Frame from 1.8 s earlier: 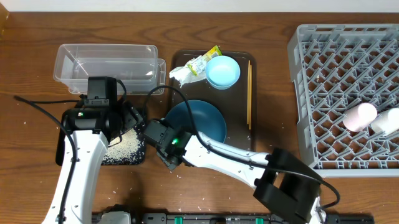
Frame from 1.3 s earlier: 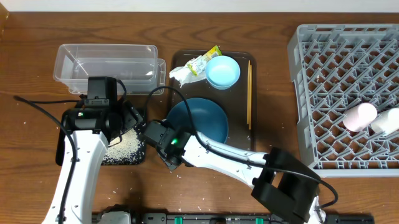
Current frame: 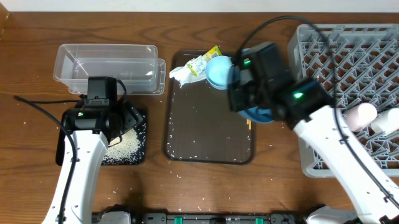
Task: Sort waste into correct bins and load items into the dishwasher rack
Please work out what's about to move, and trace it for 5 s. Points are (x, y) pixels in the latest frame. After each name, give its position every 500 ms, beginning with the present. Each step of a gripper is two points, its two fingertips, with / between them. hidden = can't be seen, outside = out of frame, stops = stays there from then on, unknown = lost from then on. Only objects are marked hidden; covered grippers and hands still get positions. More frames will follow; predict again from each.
large dark blue bowl: (258, 90) (288, 66) (356, 38) (369, 35) (370, 38) (370, 40) (370, 42) (369, 44) (368, 56) (367, 72) (366, 72)
robot's right gripper: (233, 90)/(233, 90) (270, 62)/(270, 62) (350, 30)/(350, 30) (357, 11)/(357, 11) (372, 23)/(372, 23) (378, 24)/(378, 24) (357, 23)/(357, 23) (381, 33)/(380, 36) outside/(398, 52) outside outside

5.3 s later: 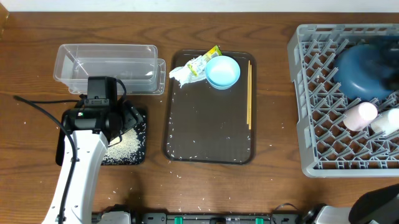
robot's right gripper: (368, 39)/(366, 60) (264, 77)/(292, 88) (237, 82)/(268, 85) (238, 81)/(269, 85) (234, 78)/(264, 81) (221, 74)/(251, 75) (215, 69)/(240, 68) (200, 78)/(223, 72) (210, 86)/(223, 81) (212, 99)/(223, 95) (215, 105)/(223, 101)

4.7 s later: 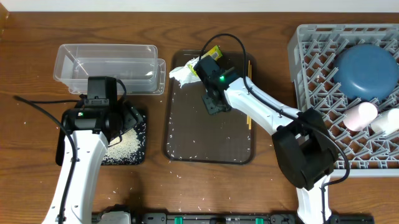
small light blue bowl: hidden hidden (225, 97) (225, 97) (227, 95) (240, 82) (295, 77) (380, 76) hidden hidden hidden
robot's right gripper: (215, 105)/(225, 101) (213, 106)/(220, 103) (210, 108)/(214, 106) (210, 107)/(215, 105) (214, 105)/(214, 105) (215, 95)/(215, 95) (296, 55)/(296, 55) (389, 62)/(389, 62) outside outside outside

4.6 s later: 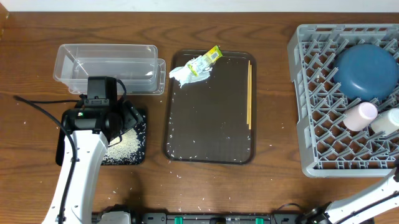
robot's right gripper: outside outside outside outside outside outside outside outside outside outside (342, 55)/(364, 82)

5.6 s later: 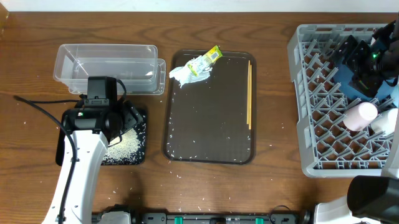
robot's left gripper: (112, 129)/(136, 113) (112, 129)/(136, 113) (116, 130)/(139, 113) (157, 135)/(176, 118) (194, 143)/(221, 143) (192, 112)/(222, 115) (198, 79)/(227, 82) (194, 56)/(222, 64) (175, 53)/(202, 58) (190, 34)/(215, 39) (195, 52)/(216, 60)

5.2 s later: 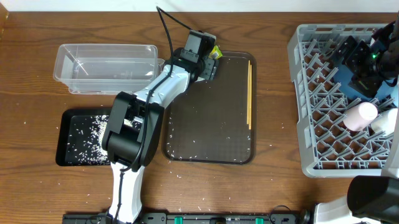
yellow snack wrapper: (204, 60) (206, 63) (204, 65) (201, 63) hidden hidden (133, 69) stops
robot's left gripper: (197, 56)/(216, 64) (200, 62)/(211, 67) (205, 70)/(205, 70) (203, 58)/(203, 58) (171, 41)/(171, 41) (127, 53)/(127, 52) (124, 61)/(133, 45) (173, 60)/(190, 54) (202, 58)/(222, 59) (209, 60)/(227, 65) (206, 58)/(222, 64)

